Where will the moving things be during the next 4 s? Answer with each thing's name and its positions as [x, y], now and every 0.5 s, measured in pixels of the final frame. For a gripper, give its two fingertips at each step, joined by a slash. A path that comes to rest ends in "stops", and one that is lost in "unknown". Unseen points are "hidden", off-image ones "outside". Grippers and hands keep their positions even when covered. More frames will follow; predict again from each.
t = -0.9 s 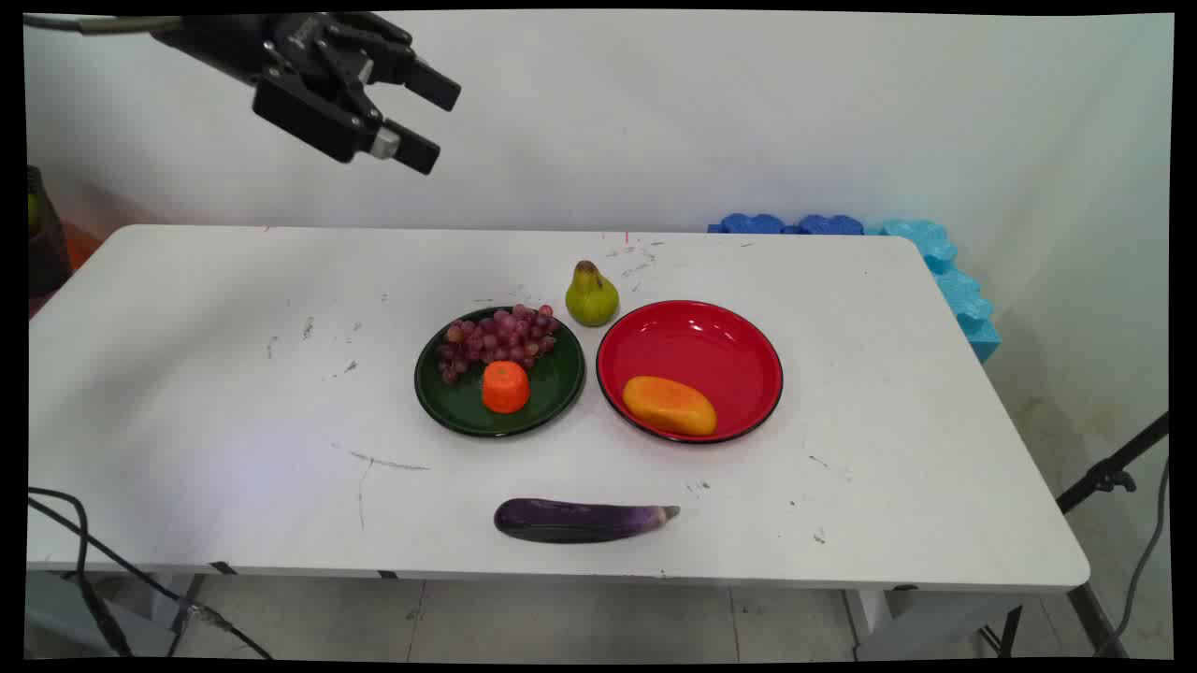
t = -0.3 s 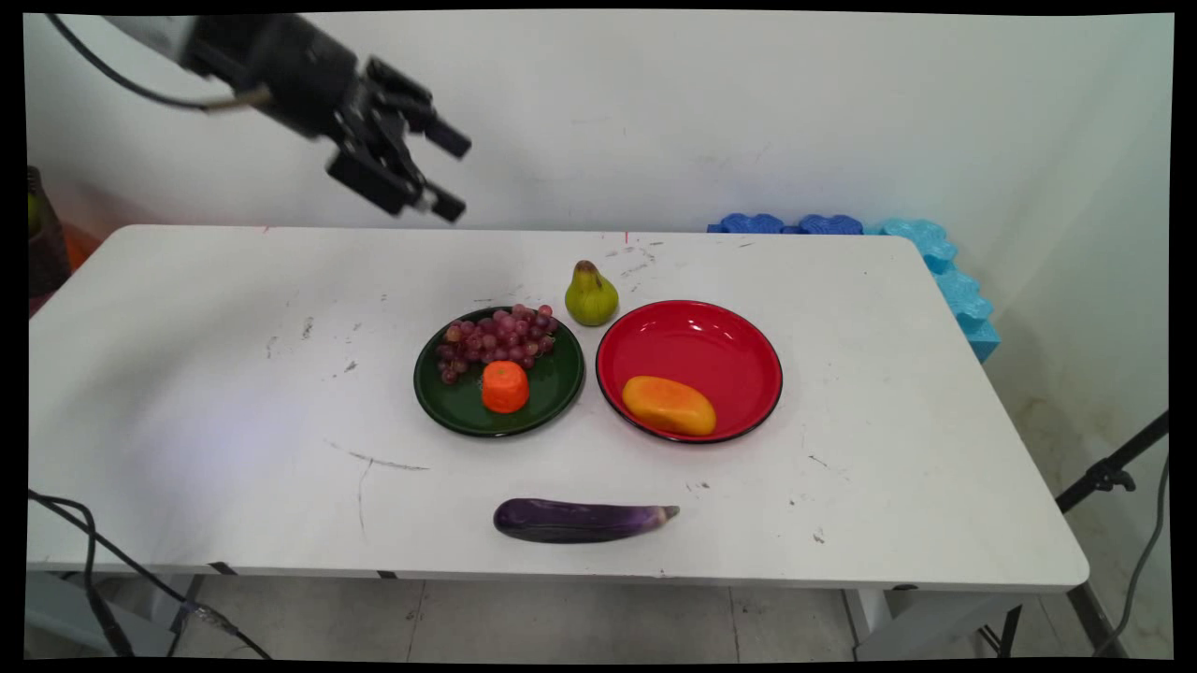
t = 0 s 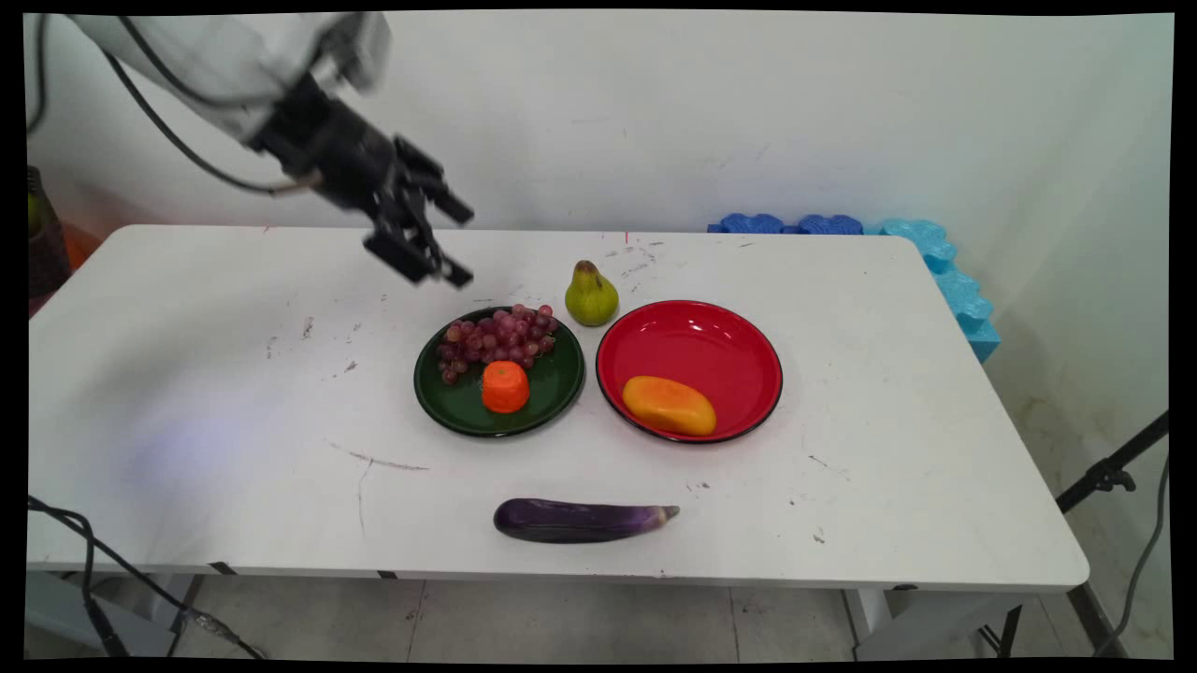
small orange fruit: [505, 387] [505, 387] [505, 387] [508, 393] [510, 399] [512, 383] [516, 361] [544, 401] [578, 439]
black robot gripper: [466, 282]/[468, 219] [477, 357]/[480, 294] [497, 391]/[494, 329] [509, 402]/[505, 351] [520, 414]/[517, 373] [525, 397]/[522, 358] [527, 376]/[527, 334] [558, 417]/[557, 373] [595, 456]/[595, 411]

